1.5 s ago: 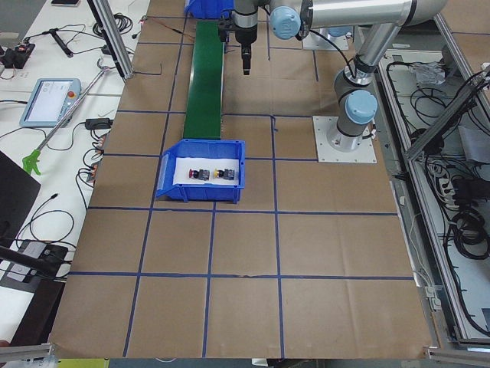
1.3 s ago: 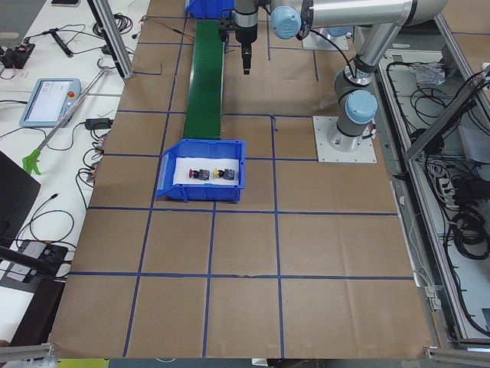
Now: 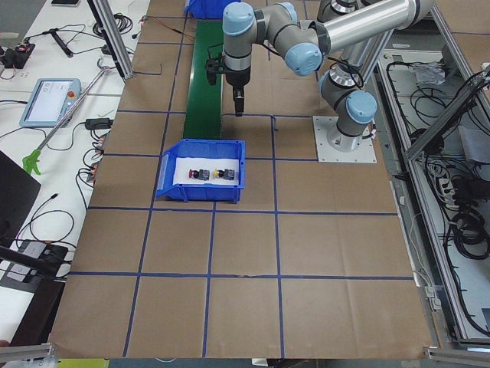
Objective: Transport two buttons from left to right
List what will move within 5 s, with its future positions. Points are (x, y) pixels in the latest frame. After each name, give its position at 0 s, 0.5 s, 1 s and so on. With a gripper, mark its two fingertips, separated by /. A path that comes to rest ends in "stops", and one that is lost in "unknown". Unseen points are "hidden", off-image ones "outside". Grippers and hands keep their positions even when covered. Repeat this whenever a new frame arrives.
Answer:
yellow-capped push button: (224, 174) (224, 174) (224, 174) (224, 174) (224, 174) (224, 174) (224, 174) (224, 172) (222, 166) (219, 160) (212, 148)
robot's left gripper: (238, 114)/(237, 95) (232, 144)/(231, 123) (219, 159)/(219, 138) (219, 168)/(220, 148) (223, 175)/(224, 156) (227, 179)/(228, 160) (228, 183)/(229, 164) (228, 183)/(229, 166) (227, 178)/(227, 170) (222, 173)/(223, 164) (220, 155)/(221, 146)

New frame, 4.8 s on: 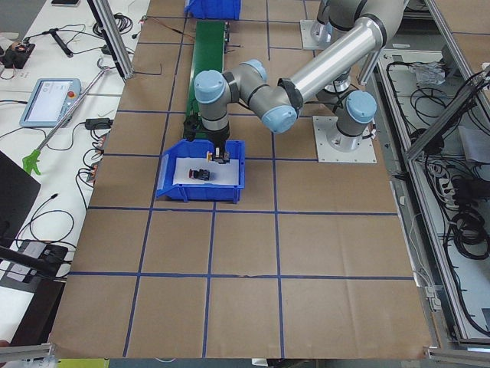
yellow-capped push button: (218, 156) (206, 140) (194, 123) (196, 114) (197, 104) (199, 102) (201, 107) (201, 107) (202, 104) (202, 101) (202, 98)
robot's left gripper: (222, 164)/(223, 155) (213, 144)/(214, 135) (196, 124)/(198, 116) (198, 97)/(199, 91) (200, 99)/(200, 93) (203, 108)/(203, 102) (204, 111)/(205, 105) (202, 111)/(203, 99) (197, 98)/(199, 84) (202, 81)/(204, 66) (200, 103)/(201, 86)

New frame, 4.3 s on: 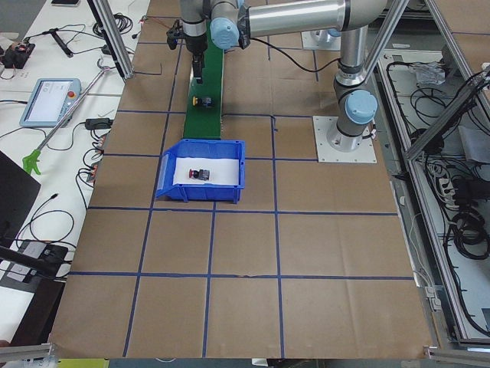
yellow-capped push button: (202, 102) (202, 99) (203, 95) (203, 92) (203, 89) hidden hidden hidden (204, 74) (205, 72) (205, 69)
robot's left gripper: (200, 84)/(202, 69) (201, 93)/(203, 76) (197, 128)/(199, 108) (190, 153)/(192, 132) (183, 151)/(187, 131) (185, 160)/(188, 140) (189, 176)/(192, 156) (193, 180)/(195, 161) (196, 181)/(198, 162) (199, 182)/(201, 164) (201, 182)/(202, 166)

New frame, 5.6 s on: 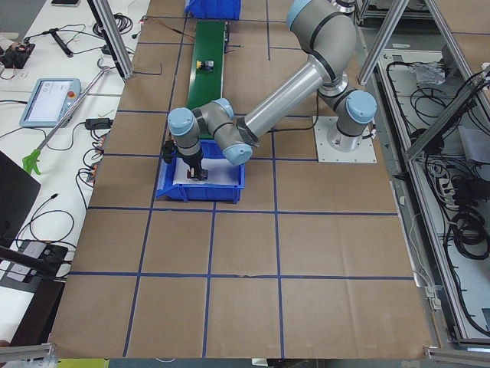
red-capped push button: (198, 174) (196, 149) (195, 123) (193, 98) (196, 102) (200, 108) (204, 114) (205, 112) (205, 109) (206, 106) (206, 102)
robot's left gripper: (199, 179)/(200, 170) (195, 166)/(196, 158) (193, 134)/(194, 125) (194, 102)/(195, 95) (201, 107)/(202, 100) (204, 117)/(204, 110) (207, 119)/(207, 112) (202, 119)/(203, 104) (198, 101)/(199, 86) (215, 79)/(214, 64) (233, 70)/(231, 55)
robot's right gripper: outside outside outside outside outside outside (215, 10)/(219, 2) (202, 29)/(206, 21) (202, 36)/(205, 28) (203, 40)/(207, 32) (205, 42)/(208, 33)

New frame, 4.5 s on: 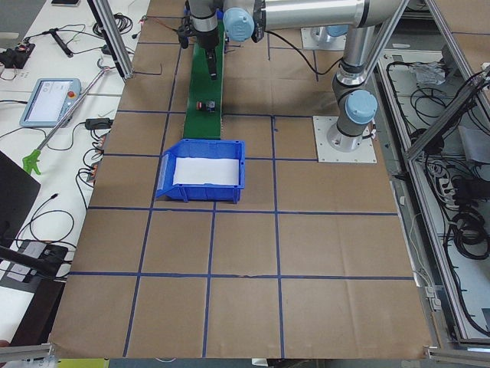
red-capped push button: (206, 106) (206, 102) (206, 99) (207, 95) (207, 92) (207, 89) (208, 86) (208, 83) (208, 80) (208, 77) (209, 74)
robot's left gripper: (214, 80)/(213, 65) (232, 70)/(230, 55) stops
robot's right gripper: (203, 40)/(207, 31) (205, 42)/(208, 33) (205, 38)/(206, 34) (201, 18)/(202, 13) outside outside outside outside (222, 2)/outside (223, 3)/outside (222, 1)/outside

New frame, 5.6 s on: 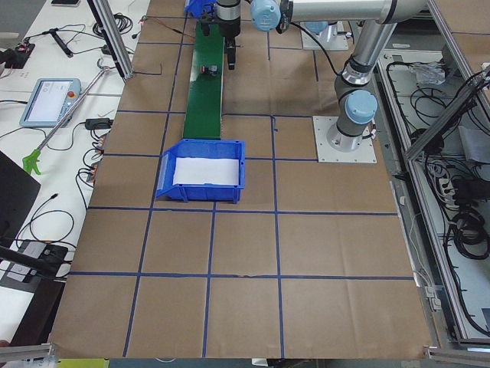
red-capped push button: (209, 70) (209, 67) (209, 64) (209, 61) (210, 58) (210, 55) (210, 53) (210, 50) (210, 47) (211, 45) (211, 43)
robot's right gripper: outside outside outside (208, 8)/outside (213, 26)/(216, 16) (211, 31)/(214, 21) (207, 34)/(210, 24) (206, 40)/(210, 30) (211, 47)/(214, 37) (213, 50)/(216, 41) (210, 45)/(211, 41)

